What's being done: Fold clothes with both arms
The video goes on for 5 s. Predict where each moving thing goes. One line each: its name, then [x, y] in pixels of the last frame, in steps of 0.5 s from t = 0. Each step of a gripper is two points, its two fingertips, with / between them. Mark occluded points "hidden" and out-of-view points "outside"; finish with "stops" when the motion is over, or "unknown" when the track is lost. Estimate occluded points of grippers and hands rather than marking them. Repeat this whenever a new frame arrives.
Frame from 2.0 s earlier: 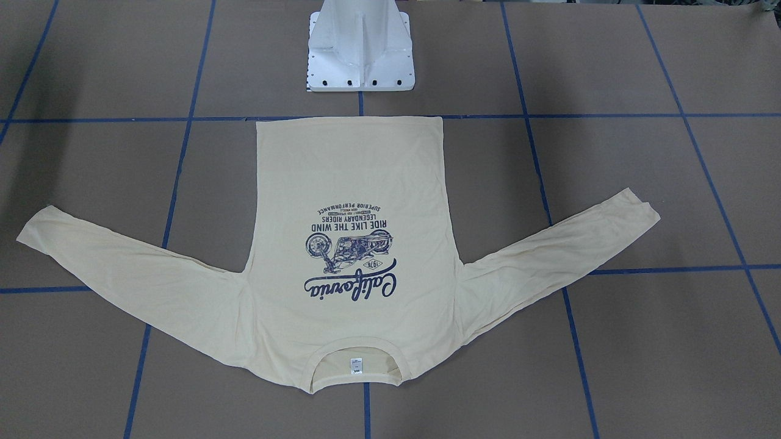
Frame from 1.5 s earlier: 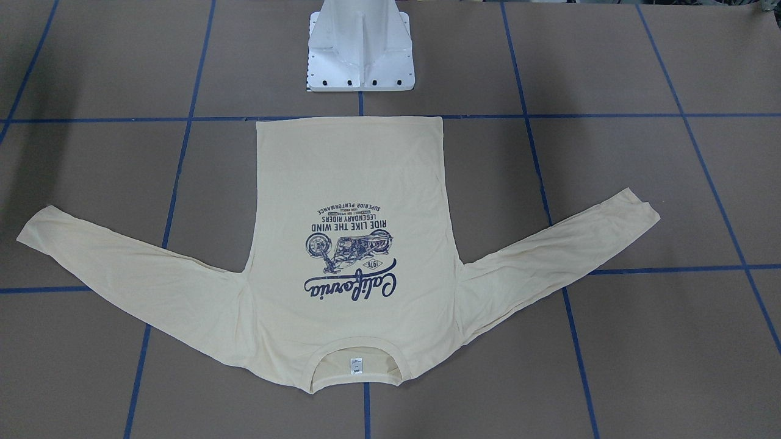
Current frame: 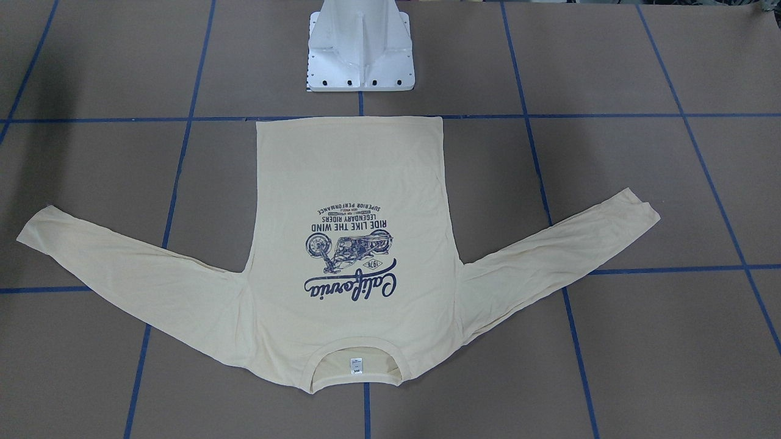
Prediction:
cream long-sleeve shirt: [347, 256] [347, 256] [347, 256] [347, 256] [347, 256] [347, 256] [347, 256] [347, 256] [349, 256] [359, 255] [372, 254]
robot's right gripper: outside outside [19, 185]/outside [42, 215]/[4, 217] [46, 221]/[18, 222] [48, 222]/[25, 223] [42, 224]/[36, 224] [44, 221]/[43, 222] [67, 212]/[66, 212] [176, 231]/[175, 232] [311, 216]/[311, 216]

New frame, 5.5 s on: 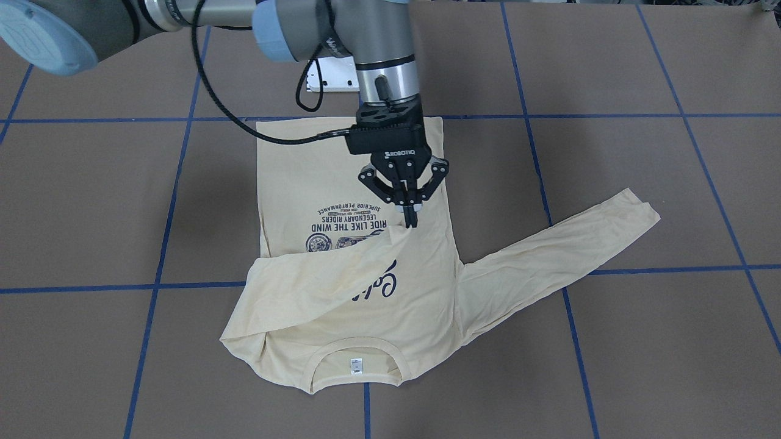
robot's left gripper: outside outside outside outside outside/[749, 153] [745, 176]/[695, 153] [702, 180]/[655, 163] [668, 186]/[625, 174] [664, 201]/[629, 193] [660, 207]/[628, 200] [650, 209]/[621, 201]
robot's right gripper: [413, 227]/[412, 227] [458, 246]/[457, 246] [490, 255]/[464, 252] [501, 255]/[445, 244] [386, 252]/[328, 242] [173, 216]/[110, 222] outside outside outside stops

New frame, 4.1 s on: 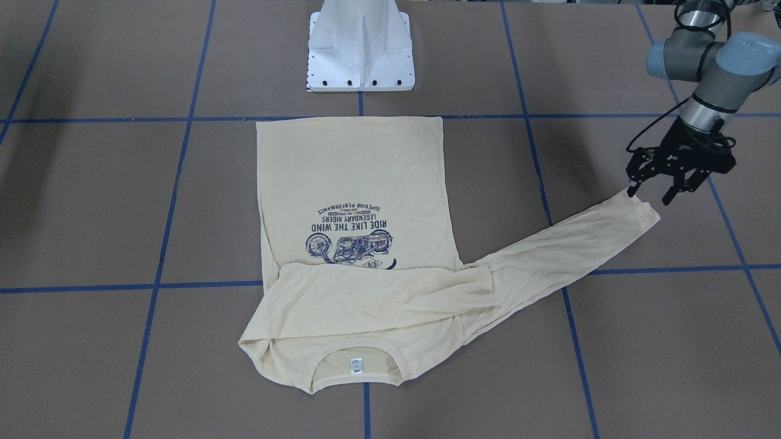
cream long-sleeve shirt: [386, 254] [386, 254] [386, 254] [386, 254] [385, 254] [384, 254] [382, 255] [376, 255] [366, 255] [359, 255] [357, 255]
robot's left gripper: [663, 203]/[629, 195] [659, 208]/[627, 201] [650, 209]/[620, 201] [645, 209]/[623, 204] [639, 209]/[627, 206] [626, 203]/[625, 203] [600, 198]/[599, 197] [528, 205]/[527, 204] [427, 222]/[426, 221] [305, 253]/[304, 252] [265, 246]/[263, 246]

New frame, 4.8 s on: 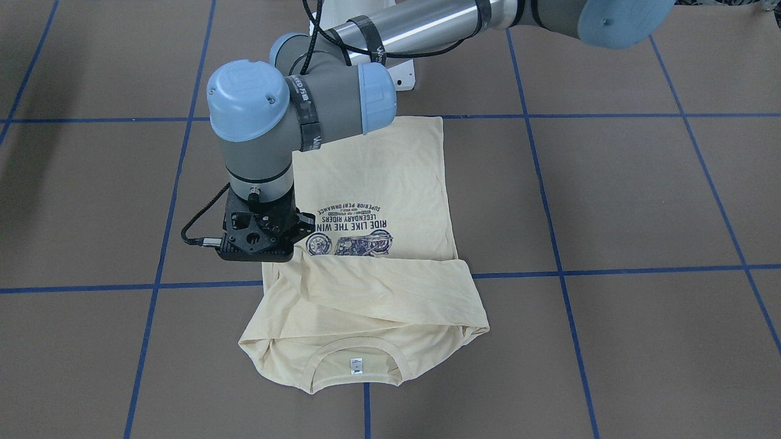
robot's left gripper: [278, 251]/[277, 251] [259, 246]/[258, 246] [266, 256]/[265, 256] [288, 267]/[264, 266] [324, 251]/[275, 241] [406, 222]/[362, 207] [472, 173]/[430, 156] [476, 149]/[437, 135] [458, 128]/[421, 119] [458, 122]/[423, 115] [448, 118]/[426, 114]
robot's right gripper: outside outside outside outside outside outside [61, 126]/[16, 129] [152, 125]/[110, 124] [191, 118]/[152, 117] [222, 121]/[181, 118] [230, 121]/[189, 118]

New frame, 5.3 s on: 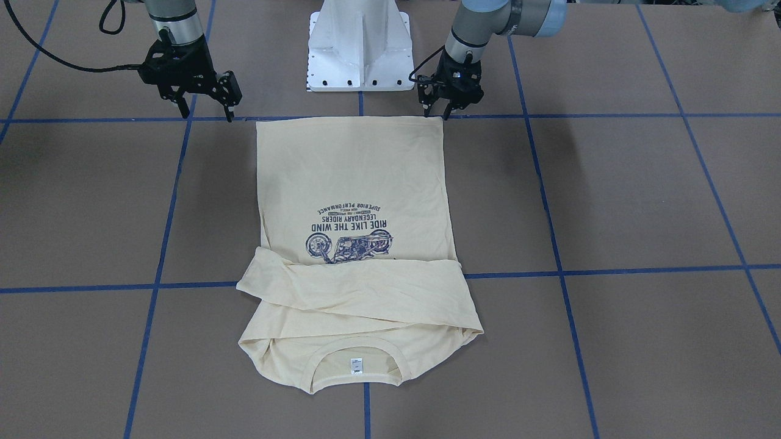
cream long-sleeve shirt: [356, 255] [356, 255] [356, 255] [356, 255] [356, 255] [356, 255] [356, 255] [356, 255] [356, 254] [355, 240] [355, 191]
robot's left gripper: [445, 118]/[426, 115] [444, 120]/[428, 118] [443, 121]/[430, 119] [436, 120]/[436, 120] [435, 118]/[434, 118] [432, 115]/[431, 115] [432, 114]/[432, 114] [432, 114]/[432, 114] [432, 114]/[432, 114] [432, 111]/[431, 111] [432, 88]/[431, 88]
robot's right gripper: [230, 121]/[189, 118] [230, 121]/[189, 118] [230, 121]/[189, 118] [234, 121]/[193, 118] [264, 128]/[227, 125] [269, 132]/[247, 131] [268, 129]/[249, 128] [267, 125]/[253, 124] [264, 127]/[254, 126] [260, 128]/[259, 128] [261, 95]/[260, 95]

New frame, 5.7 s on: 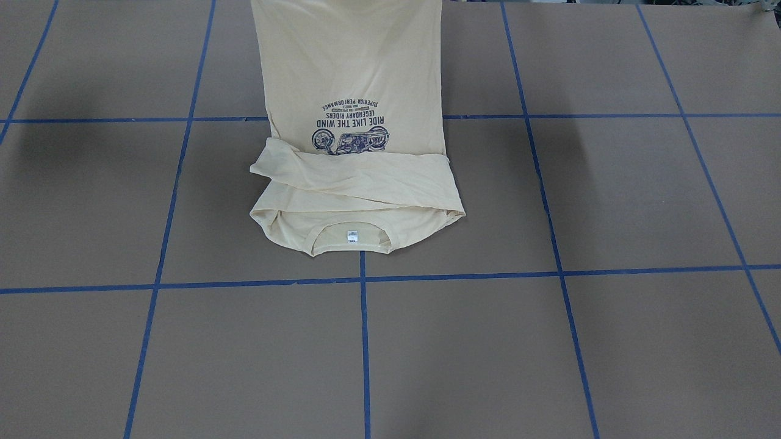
cream long-sleeve shirt: [354, 119] [357, 153] [358, 173] [358, 184] [357, 190] stops
robot's left gripper: outside [433, 50]/[433, 49] [452, 106]/[451, 106] [458, 147]/[458, 147] [453, 207]/[452, 207] [461, 226]/[460, 226] [470, 225]/[451, 224] [480, 194]/[438, 184] [455, 158]/[418, 148] [445, 149]/[413, 140] [442, 150]/[417, 144]
robot's right gripper: outside [272, 60]/[272, 60] [266, 112]/[266, 112] [265, 158]/[265, 158] [260, 214]/[259, 214] [252, 229]/[252, 229] [259, 233]/[243, 230] [258, 223]/[213, 219] [235, 212]/[191, 213] stops

